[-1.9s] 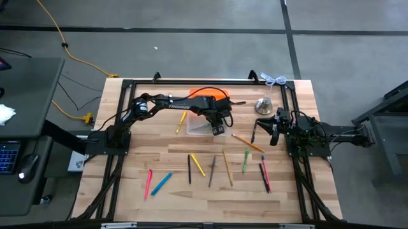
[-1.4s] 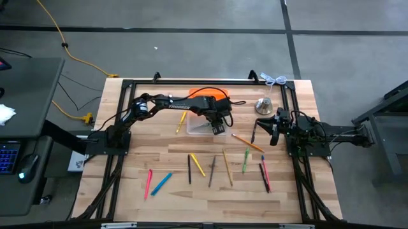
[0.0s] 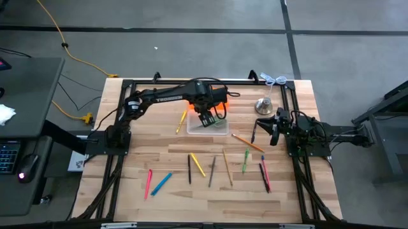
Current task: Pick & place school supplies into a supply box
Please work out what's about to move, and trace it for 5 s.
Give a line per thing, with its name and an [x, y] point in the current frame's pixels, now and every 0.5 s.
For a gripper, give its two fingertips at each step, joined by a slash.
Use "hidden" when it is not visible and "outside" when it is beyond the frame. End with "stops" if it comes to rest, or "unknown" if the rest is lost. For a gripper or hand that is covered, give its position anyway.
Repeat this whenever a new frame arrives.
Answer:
robot's left gripper: [200, 108]/[204, 116] [197, 106]/[201, 114] [184, 112]/[189, 121] [170, 118]/[176, 124] [171, 117]/[178, 122] [175, 114]/[181, 119] [177, 117]/[183, 122] [178, 119]/[183, 124] [177, 121]/[183, 126] [177, 122]/[181, 125] [177, 123]/[178, 123]

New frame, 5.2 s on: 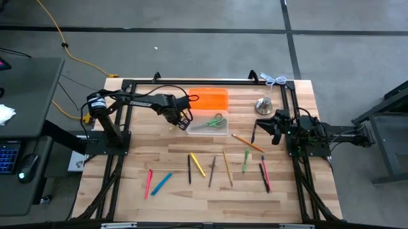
yellow mechanical pencil: [178, 122] [173, 116] [169, 105] [180, 96] [187, 98] [192, 101] [193, 103] stops
robot's left gripper: [175, 123]/[176, 123] [166, 117]/[167, 118] [168, 108]/[168, 108] [183, 99]/[183, 99] [189, 101]/[189, 101] [192, 102]/[192, 103] [192, 106]/[192, 107] stops
robot's right gripper: [257, 123]/[257, 121] [256, 123]/[257, 121] [260, 120]/[259, 118] [259, 120]/[259, 118] [241, 121]/[240, 118] [224, 117]/[223, 114] [216, 110]/[216, 105] [212, 105]/[212, 97] [208, 102]/[207, 95] [204, 100]/[204, 91] [199, 103]/[199, 95]

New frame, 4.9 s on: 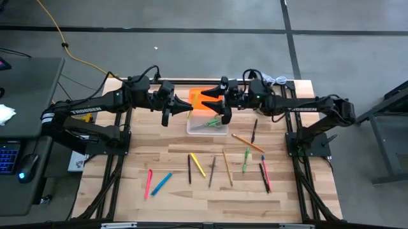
yellow mechanical pencil: [193, 104] [193, 104] [190, 105] [195, 116] [207, 140] [207, 152] stops
robot's left gripper: [193, 107]/[193, 108] [193, 107]/[193, 107] [195, 106]/[195, 107] [198, 106]/[198, 106] [198, 103]/[198, 103] [198, 105]/[198, 105] [184, 107]/[185, 108] [174, 112]/[175, 113] [171, 125]/[171, 126] [169, 133]/[171, 134] [166, 138]/[169, 141]
robot's right gripper: [201, 102]/[201, 94] [198, 103]/[198, 95] [199, 101]/[198, 92] [199, 100]/[199, 92] [199, 101]/[199, 93] [199, 104]/[198, 96] [199, 115]/[198, 106] [200, 130]/[199, 122] [203, 143]/[203, 134] [203, 160]/[203, 152] [205, 166]/[205, 158]

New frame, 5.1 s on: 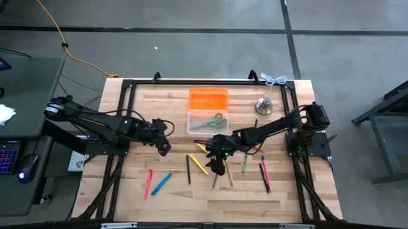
robot's right gripper: [205, 166]/[206, 158] [209, 162]/[210, 154] [210, 161]/[211, 153] [210, 160]/[212, 154] [210, 161]/[211, 157] [210, 160]/[211, 159] [211, 161]/[211, 160] [210, 160]/[210, 160] [209, 157]/[209, 157] [208, 159]/[208, 159] [205, 148]/[206, 148]

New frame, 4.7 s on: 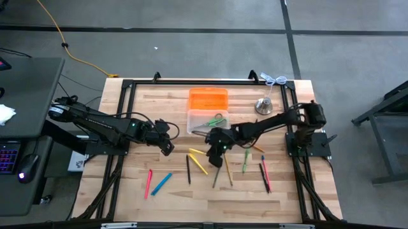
yellow mechanical pencil: [203, 153] [207, 139] [211, 125] [215, 117] [212, 113] [204, 110] [199, 101] [198, 92] [196, 94] stops
robot's left gripper: [166, 137]/[169, 140] [167, 137]/[170, 140] [167, 137]/[170, 140] [168, 137]/[171, 140] [168, 137]/[171, 140] [168, 137]/[171, 140] [168, 138]/[171, 141] [174, 134]/[177, 137] [176, 113]/[179, 116] [183, 101]/[184, 104] [183, 95]/[184, 98]
robot's right gripper: [206, 155]/[206, 155] [207, 143]/[207, 143] [214, 127]/[214, 127] [220, 119]/[220, 119] [219, 118]/[219, 118] [206, 113]/[206, 113] [200, 103]/[200, 103] [202, 97]/[202, 97] [201, 98]/[201, 98] [197, 99]/[197, 99] [197, 98]/[197, 98]

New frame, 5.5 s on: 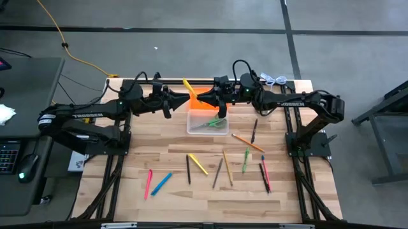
yellow mechanical pencil: [193, 92] [193, 91] [193, 91] [193, 90] [193, 90] [193, 90] [191, 88] [188, 88] [184, 94] [186, 106] [191, 116]
robot's left gripper: [190, 95]/[190, 97] [192, 92]/[192, 94] [192, 90]/[193, 92] [196, 90]/[197, 92] [197, 91]/[197, 91] [197, 91]/[197, 91] [196, 89]/[196, 90] [192, 89]/[192, 90] [187, 97]/[188, 98] [187, 106]/[188, 106] [196, 112]/[196, 113]
robot's right gripper: [197, 98]/[197, 98] [197, 99]/[197, 99] [197, 99]/[197, 98] [197, 99]/[197, 99] [197, 99]/[197, 99] [197, 99]/[197, 98] [199, 98]/[199, 96] [202, 94]/[202, 92] [210, 91]/[209, 90] [218, 89]/[217, 88] [221, 86]/[220, 85]

